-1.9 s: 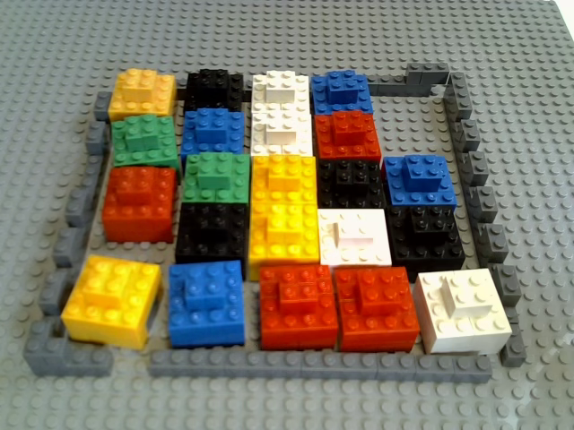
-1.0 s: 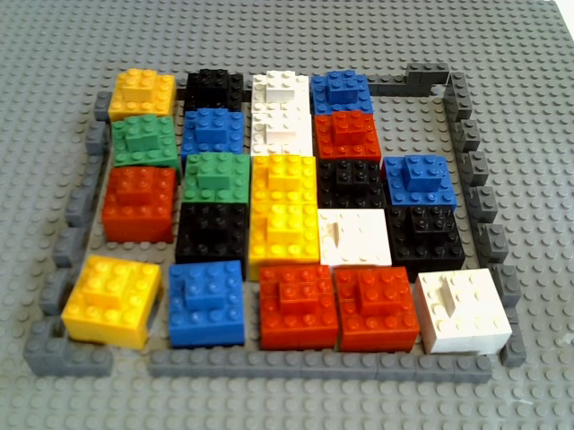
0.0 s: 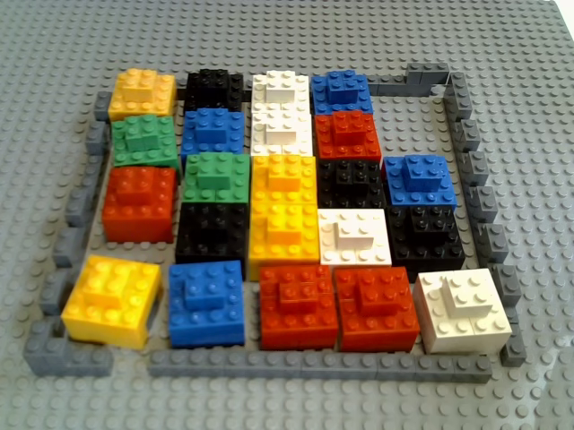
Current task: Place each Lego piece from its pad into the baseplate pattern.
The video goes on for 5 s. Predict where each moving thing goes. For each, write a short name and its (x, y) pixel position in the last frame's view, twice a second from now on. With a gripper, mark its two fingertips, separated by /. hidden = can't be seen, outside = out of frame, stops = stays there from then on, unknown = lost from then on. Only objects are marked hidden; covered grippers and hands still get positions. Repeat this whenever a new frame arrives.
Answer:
red Lego block: hidden hidden hidden hidden hidden hidden hidden hidden (547, 139) (511, 130) (450, 115)
right gripper: outside outside outside outside outside outside outside outside (549, 104)/(563, 118) (507, 101)/(530, 110) (438, 95)/(475, 97)

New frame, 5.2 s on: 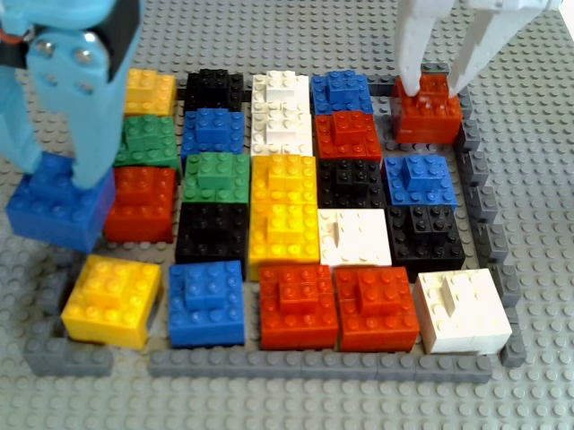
red Lego block: (426, 109) (409, 101) (403, 98) stops
blue Lego block: (61, 202) (78, 210) (92, 215) (104, 217) (112, 226) (111, 226) (118, 226) (126, 226) (125, 222) (126, 222) (128, 227)
yellow Lego block: (112, 301) (112, 301) (110, 303) (108, 305) (114, 312) (114, 312) (115, 312) (120, 309) (109, 309) (100, 310) (97, 310)
left gripper: (31, 170)/(83, 184) (49, 179)/(102, 193) (66, 184)/(118, 198) (81, 186)/(133, 201) (89, 197)/(141, 212) (88, 197)/(140, 212) (97, 200)/(148, 217) (103, 201)/(156, 217) (97, 200)/(151, 214) (98, 201)/(151, 213) (102, 206)/(155, 218)
right gripper: (411, 93)/(453, 92) (393, 85)/(433, 85) (374, 72)/(419, 75) (353, 56)/(409, 62) outside (533, 22)/(544, 37) outside outside outside outside outside

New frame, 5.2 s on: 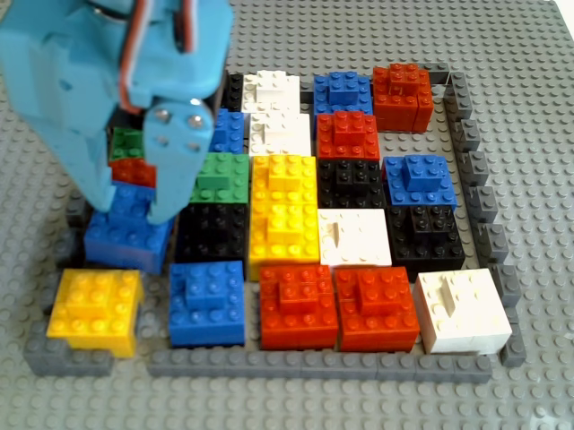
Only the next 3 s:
blue Lego block: (129, 228) (129, 224) (126, 228) (121, 244) stops
left gripper: (104, 209)/(157, 220) (105, 199)/(157, 211) (102, 203)/(155, 216) (103, 205)/(158, 218) (35, 225)/(92, 249) outside outside

